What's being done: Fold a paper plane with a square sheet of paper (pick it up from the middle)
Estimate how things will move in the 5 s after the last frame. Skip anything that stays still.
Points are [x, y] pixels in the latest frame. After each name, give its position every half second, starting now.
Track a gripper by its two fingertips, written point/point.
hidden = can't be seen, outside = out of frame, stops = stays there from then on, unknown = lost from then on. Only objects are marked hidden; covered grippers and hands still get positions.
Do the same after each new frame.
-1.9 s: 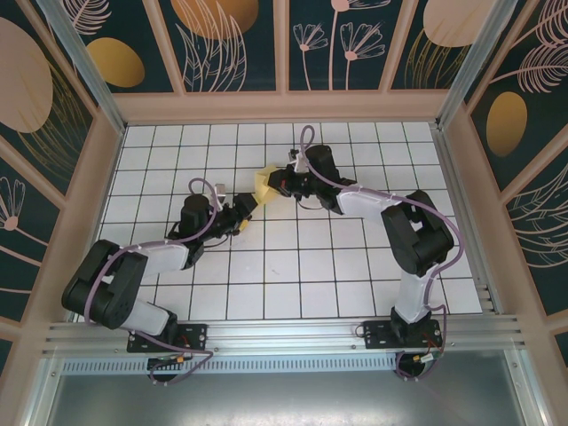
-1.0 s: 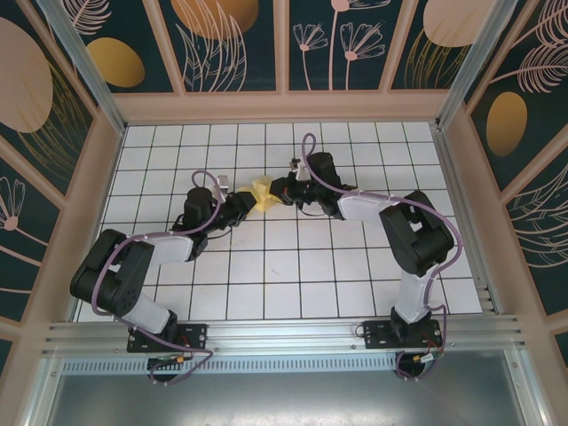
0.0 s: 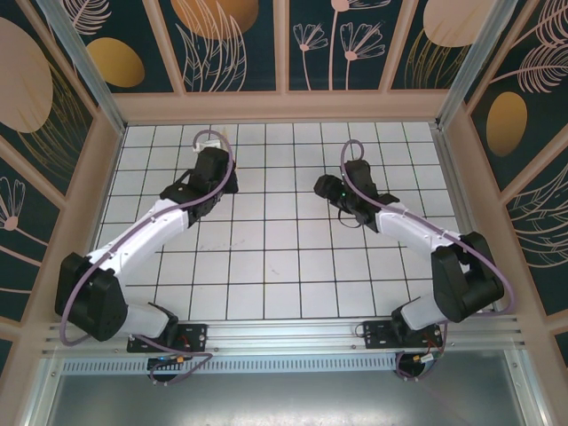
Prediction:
yellow sheet of paper: [227, 158] [239, 181] [248, 197] [250, 201] [251, 204] [251, 204] [275, 220] [283, 226] stops
robot's left gripper: [222, 172]/[224, 172] [227, 201]/[229, 202] [255, 214]/[264, 218] [255, 206]/[273, 211] [226, 206]/[239, 202] [214, 209]/[228, 201] [227, 207]/[239, 201] [266, 216]/[271, 213] [267, 224]/[271, 221] stops
robot's right gripper: [320, 185]/[336, 194] [339, 189]/[353, 200] [345, 191]/[360, 202] [323, 199]/[338, 208] [278, 191]/[288, 194] [251, 202]/[258, 203] [274, 218]/[281, 220] [286, 208]/[297, 214] [299, 226]/[312, 232] [294, 235]/[308, 241] [295, 244]/[304, 248]

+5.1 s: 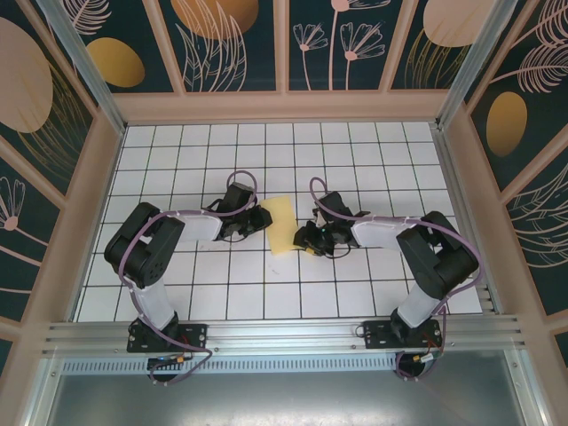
robot's right gripper: [295, 244]/[303, 248] [297, 237]/[298, 238] [283, 227]/[284, 227] [282, 229]/[283, 229] [280, 225]/[281, 225] [279, 225]/[280, 225] [278, 224]/[278, 225] stops

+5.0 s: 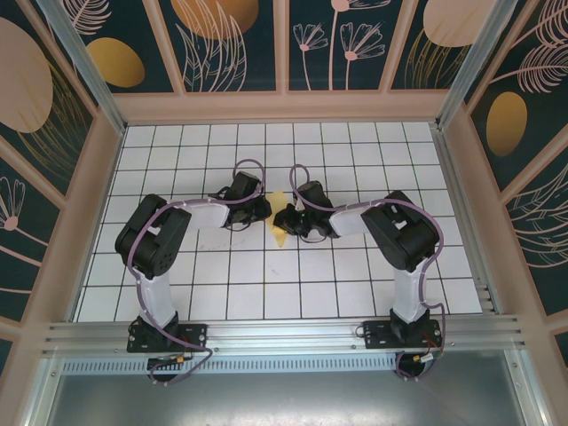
robot's left gripper: [264, 212]/[268, 211] [253, 203]/[257, 202] [264, 211]/[267, 210] [265, 216]/[267, 215] [265, 216]/[267, 215] [266, 215]/[268, 214] [269, 221]/[270, 221] stops
robot's right gripper: [274, 223]/[276, 225] [272, 221]/[277, 224] [276, 223]/[277, 224] [276, 224]/[276, 224] [275, 225]/[276, 225] [275, 224]/[276, 225] [275, 224]/[276, 225] [275, 224]/[275, 224] [279, 229]/[279, 230] [278, 239]/[279, 239] [278, 239]/[278, 239]

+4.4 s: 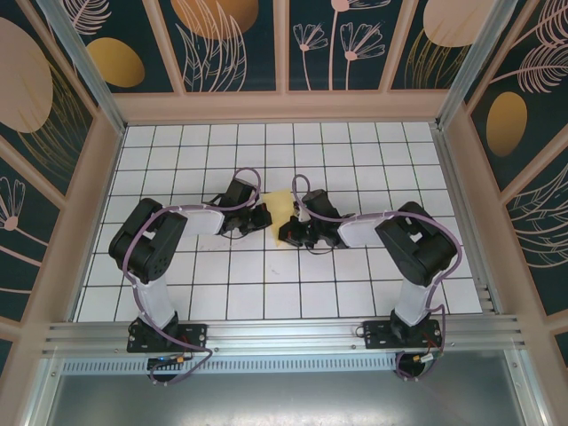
robot's left gripper: [269, 222]/[270, 222] [269, 222]/[270, 221] [269, 221]/[270, 221] [266, 220]/[270, 219] [268, 220]/[272, 219] [266, 208]/[268, 207] [275, 221]/[276, 221] stops
robot's right gripper: [278, 237]/[278, 238] [278, 239]/[278, 239] [278, 239]/[278, 240] [278, 239]/[279, 240] [278, 239]/[279, 239] [278, 239]/[279, 239] [278, 239]/[278, 239] [277, 239]/[278, 239] [274, 243]/[274, 244] [282, 232]/[283, 232] [286, 220]/[287, 220]

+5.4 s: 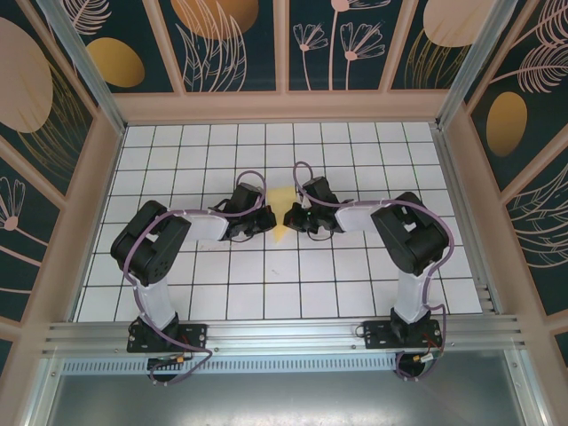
yellow sheet of paper: [282, 211] [283, 210] [283, 209] [283, 209] [284, 209] [289, 210] [295, 211] stops
robot's left gripper: [273, 222]/[273, 222] [273, 221]/[274, 221] [273, 220]/[274, 220] [273, 220]/[274, 220] [273, 220]/[274, 220] [273, 219]/[276, 219] [281, 225]/[285, 224] [279, 233]/[280, 233] stops
robot's right gripper: [285, 223]/[286, 223] [288, 220]/[289, 220] [294, 212]/[294, 213] [308, 201]/[308, 202] [291, 205]/[292, 205] [295, 212]/[296, 213] [302, 217]/[303, 218] [302, 217]/[302, 217] [290, 215]/[291, 215] [286, 229]/[287, 230] [300, 222]/[300, 222]

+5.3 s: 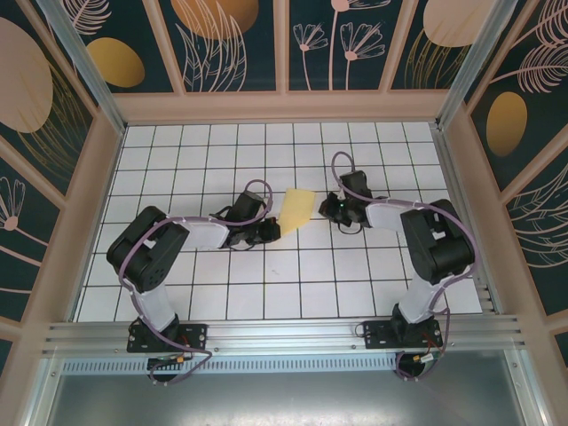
robot's left gripper: [278, 234]/[279, 234] [273, 218]/[282, 216] [279, 215]/[286, 214] [278, 215]/[283, 213] [275, 216]/[276, 216] stops
robot's right gripper: [321, 211]/[321, 211] [313, 204]/[323, 210] [306, 209]/[317, 218] [300, 217]/[310, 225] [299, 217]/[308, 225] [299, 213]/[307, 221] [301, 212]/[310, 220] [303, 208]/[312, 217] [302, 210]/[311, 219] [299, 209]/[307, 216] [295, 213]/[301, 219]

